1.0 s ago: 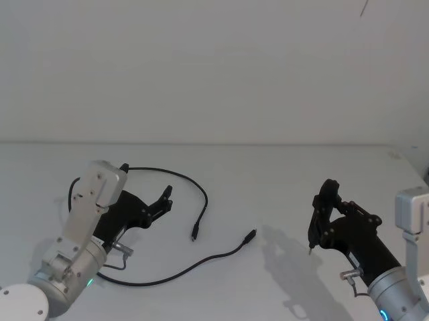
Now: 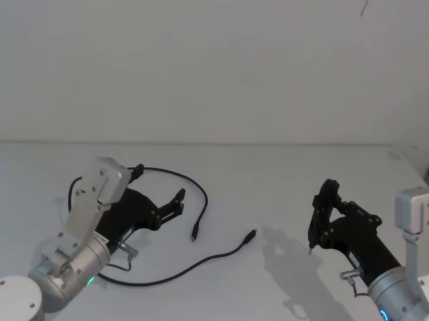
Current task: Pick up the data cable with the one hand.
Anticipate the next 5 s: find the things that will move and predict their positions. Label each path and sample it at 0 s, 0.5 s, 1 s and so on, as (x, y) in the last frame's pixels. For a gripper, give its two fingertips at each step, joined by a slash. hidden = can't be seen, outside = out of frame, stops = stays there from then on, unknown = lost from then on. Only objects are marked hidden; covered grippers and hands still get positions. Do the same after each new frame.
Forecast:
black data cable: (149, 225) (149, 225) (149, 225) (149, 225) (149, 225) (149, 223) (149, 221) (147, 214) stops
black electric screwdriver: (322, 213) (322, 213) (322, 213) (322, 213) (322, 212) (322, 210) (322, 210) (322, 210) (316, 201) (294, 162) (282, 157)
robot's left gripper: (144, 164)/(184, 190) (168, 179)/(204, 209) (186, 220)/(213, 255) (193, 242)/(216, 280) (207, 243)/(228, 275) (215, 255)/(225, 271) (214, 257)/(216, 259) (211, 235)/(213, 237) stops
robot's right gripper: (318, 195)/(331, 192) (318, 195)/(331, 192) (318, 195)/(331, 192) (318, 195)/(331, 192) (318, 195)/(331, 192) (318, 195)/(331, 192) (318, 195)/(331, 192) (318, 195)/(331, 192) (313, 184)/(326, 181) (292, 143)/(305, 141) (281, 138)/(294, 136)

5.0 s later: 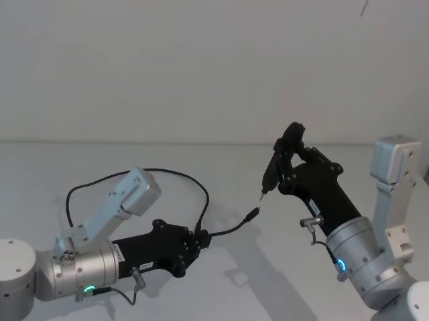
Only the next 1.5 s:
black electric screwdriver: (282, 157) (280, 164) (277, 168) (274, 170)
robot's right gripper: (281, 138)/(294, 136) (279, 146)/(292, 143) (276, 150)/(288, 147) (273, 151)/(285, 149)

